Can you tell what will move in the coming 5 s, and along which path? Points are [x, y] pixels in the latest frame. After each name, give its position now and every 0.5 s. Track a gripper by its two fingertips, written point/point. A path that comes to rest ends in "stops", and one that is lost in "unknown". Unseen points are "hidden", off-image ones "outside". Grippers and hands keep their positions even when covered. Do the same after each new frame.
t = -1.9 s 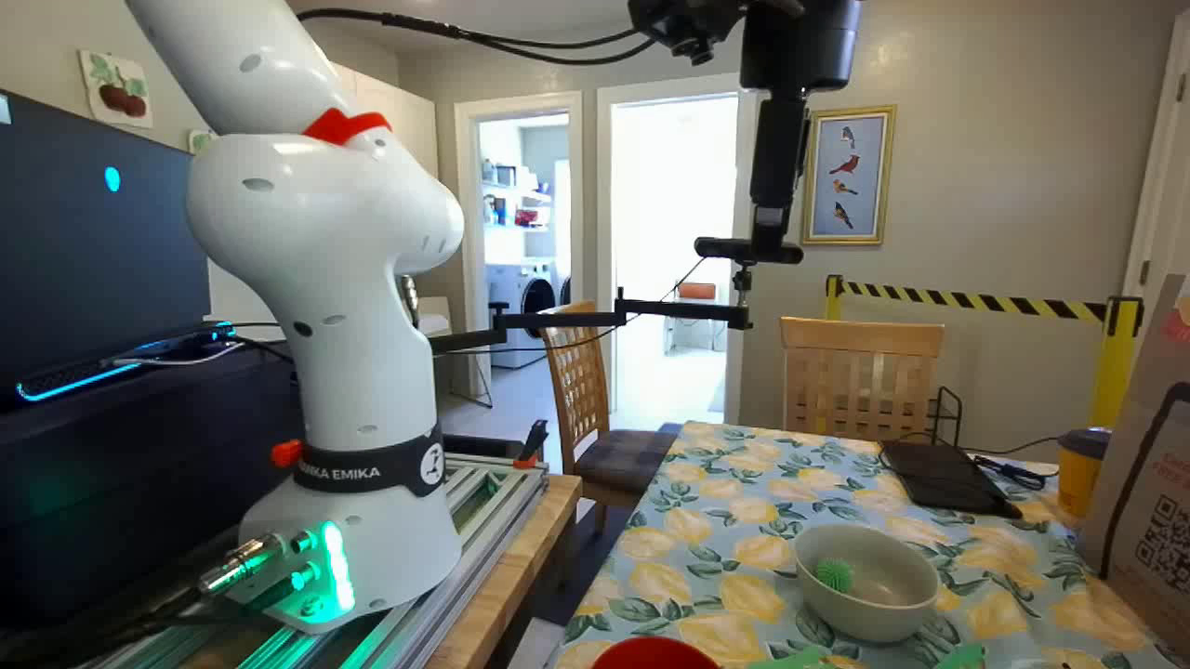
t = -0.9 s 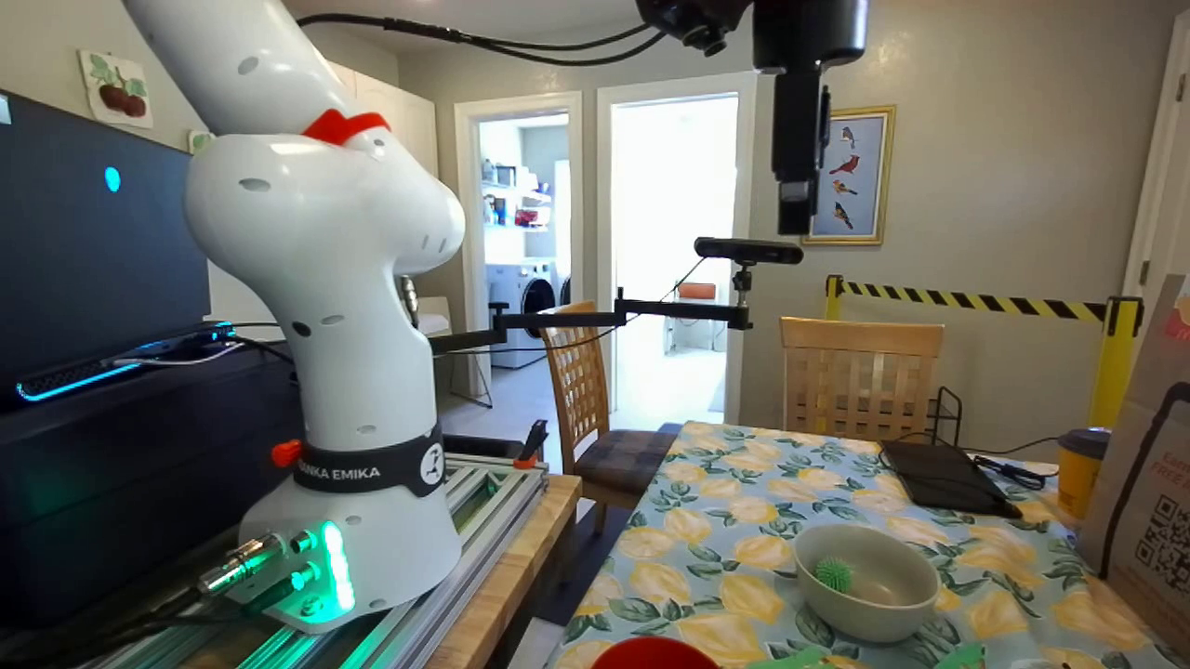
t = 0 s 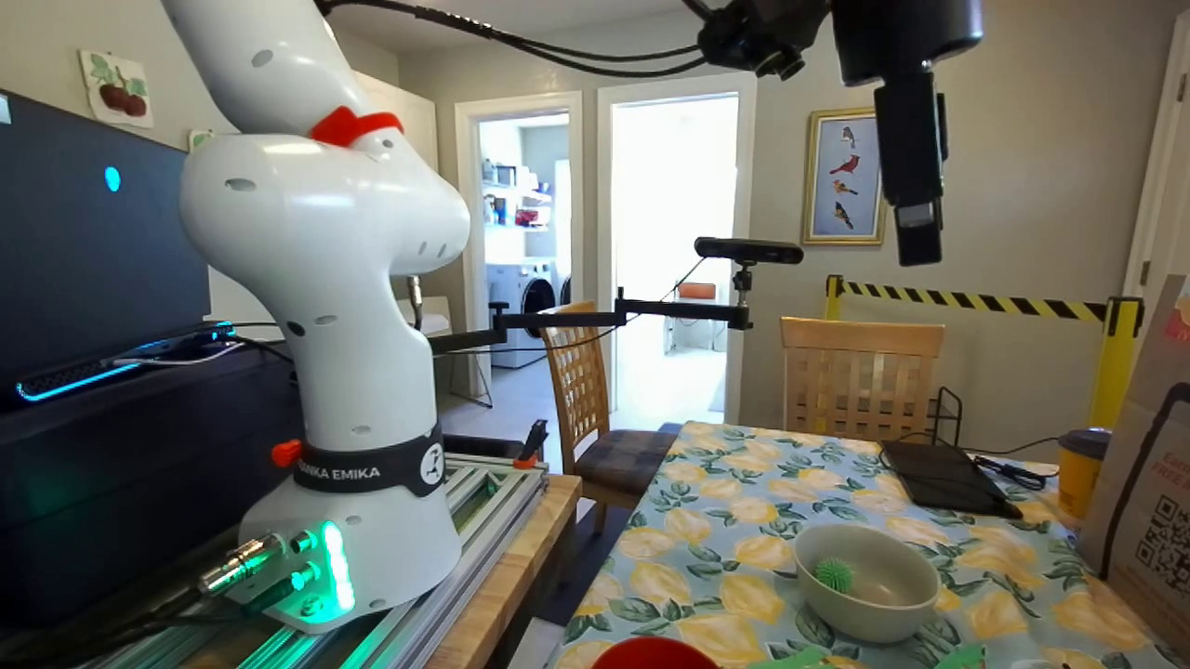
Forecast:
green snack packet: [959, 665] [959, 665] [959, 665] [959, 665] [959, 665] [959, 665] [959, 665] [959, 665] [955, 665] [933, 652] [868, 633]
gripper: [926, 259]/[928, 233] [917, 444]/[931, 389] [970, 571]/[960, 497] [998, 605]/[977, 526] [1042, 644]/[1011, 558] outside/[1001, 622] outside/[1014, 659] outside outside outside [908, 655]/[907, 654]

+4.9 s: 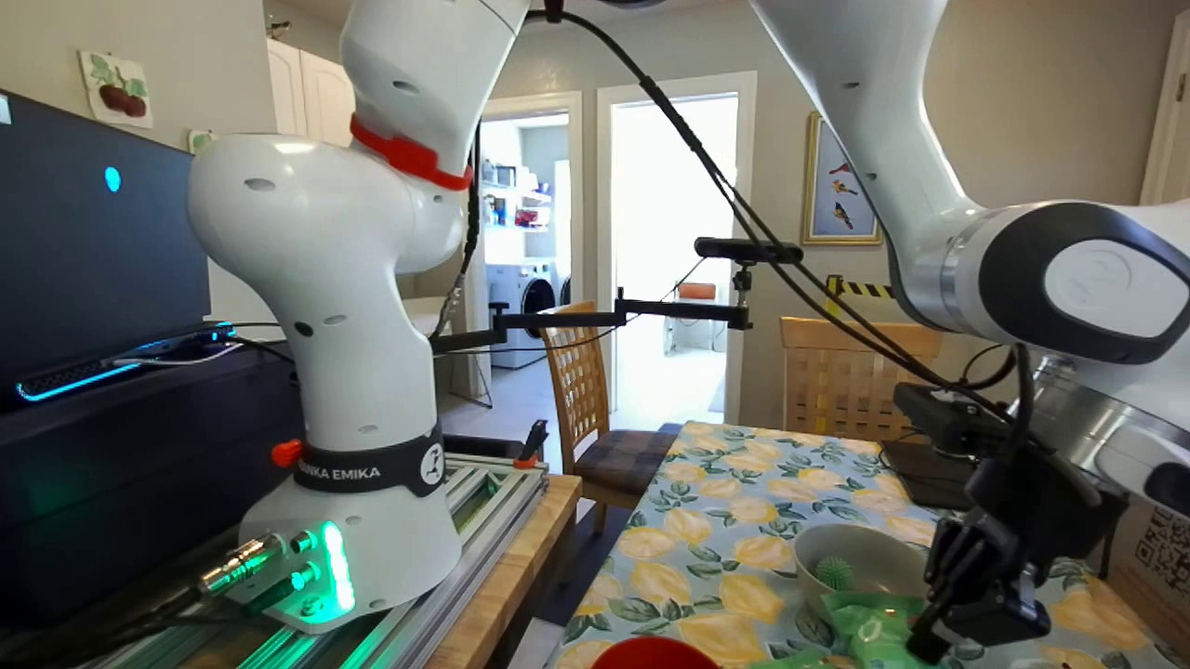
green snack packet: [880, 634] [799, 632] [762, 630] [738, 638] [708, 654] [684, 655] [669, 658] [669, 661] stops
gripper: [924, 659]/[923, 658] [827, 650]/[827, 649] [788, 643]/[788, 642] [768, 653]/[767, 653] outside outside outside/[706, 662] outside/[808, 654] outside outside outside

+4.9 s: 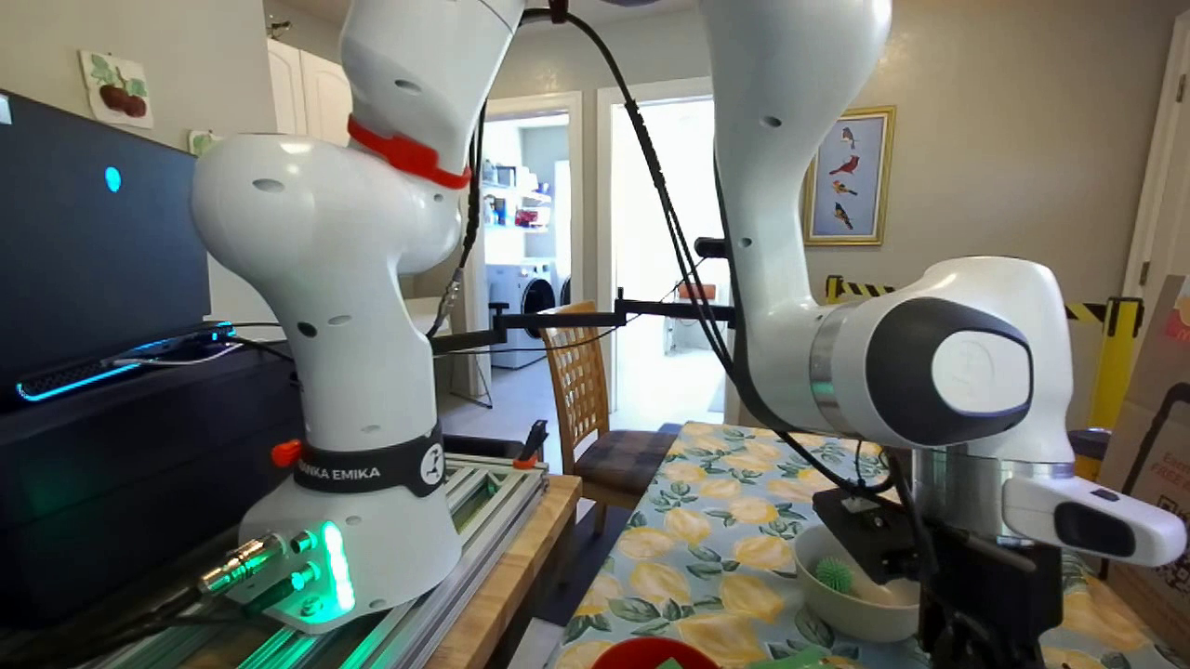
green snack packet: hidden hidden hidden hidden hidden [848, 658] [769, 642] [703, 643] [672, 650] [662, 663] [662, 665]
gripper: outside outside outside outside outside outside [804, 637]/[803, 636] [738, 653]/[737, 652] [714, 656]/[713, 655] [710, 663]/[700, 656] outside/[703, 634]

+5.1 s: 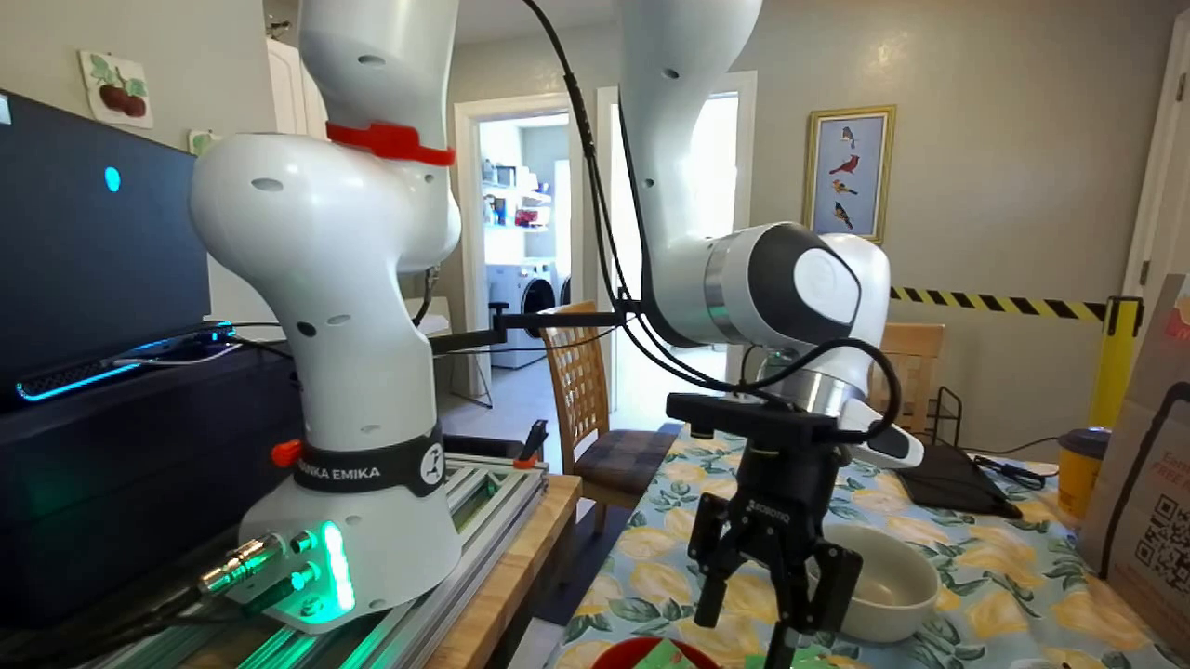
gripper: outside/[709, 630] outside/[728, 615] [779, 659]/[726, 594] [768, 652]/[736, 595] [757, 654]/[732, 599] [737, 650]/[727, 597] [708, 651]/[708, 601] [698, 655]/[702, 607] [692, 658]/[699, 610] [706, 652]/[714, 603] [692, 654]/[701, 605]

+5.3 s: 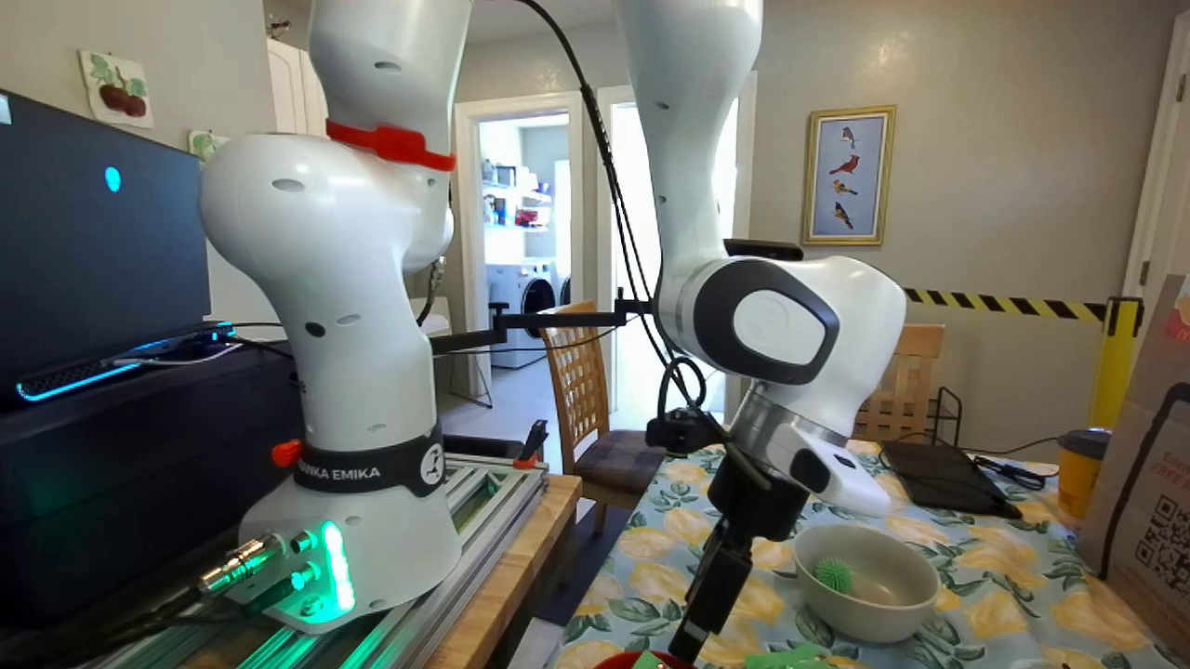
green snack packet: hidden hidden hidden hidden hidden hidden hidden [825, 570] [863, 534] [865, 536] [902, 514]
green snack packet: [649, 667] [649, 667] [651, 667] hidden hidden hidden hidden [831, 542] [864, 510] [865, 512] [897, 494]
red plastic bowl: [645, 667] [645, 667] [642, 667] [652, 667] [666, 667] [725, 643] [784, 619] [839, 591] [875, 551] [876, 553] [912, 535]
gripper: [684, 656]/[695, 607] [678, 667]/[691, 617] outside/[686, 655] outside outside [732, 650]/[732, 648] [770, 587]/[768, 585] [776, 537]/[774, 536] [806, 510]/[803, 509] [805, 513]/[802, 512] [836, 498]/[833, 497]

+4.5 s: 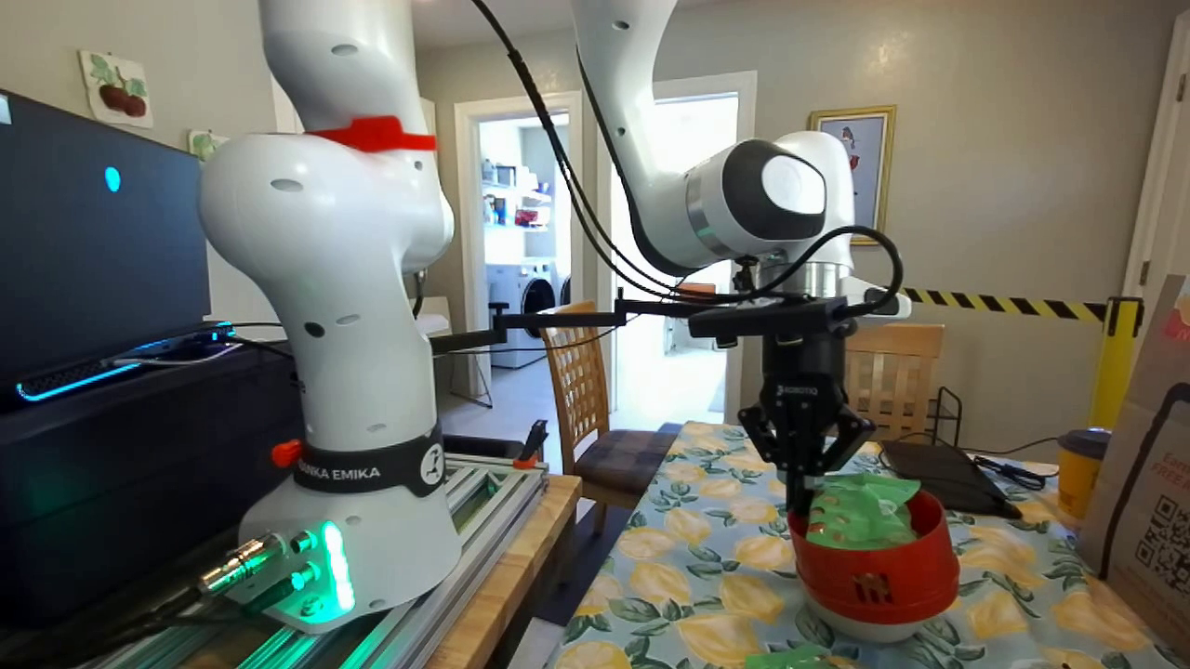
green snack packet: [863, 537] [900, 515] [922, 500] [922, 498] hidden hidden hidden hidden hidden hidden hidden
green snack packet: [863, 513] [895, 495] [914, 486] [904, 489] [892, 491] hidden hidden hidden hidden hidden hidden
red plastic bowl: [874, 554] [910, 536] [932, 526] [927, 528] [920, 528] [922, 519] [920, 513] [906, 508] [896, 505] [888, 502] [881, 496]
gripper: [805, 512]/[802, 512] [834, 500]/[830, 499] [855, 490]/[852, 490] [855, 489]/[851, 489] [850, 494]/[846, 494] [856, 485]/[852, 485] [858, 480]/[855, 480] [848, 472]/[845, 471] [842, 467]/[839, 466] [837, 462]/[835, 460] [831, 451]/[828, 450]

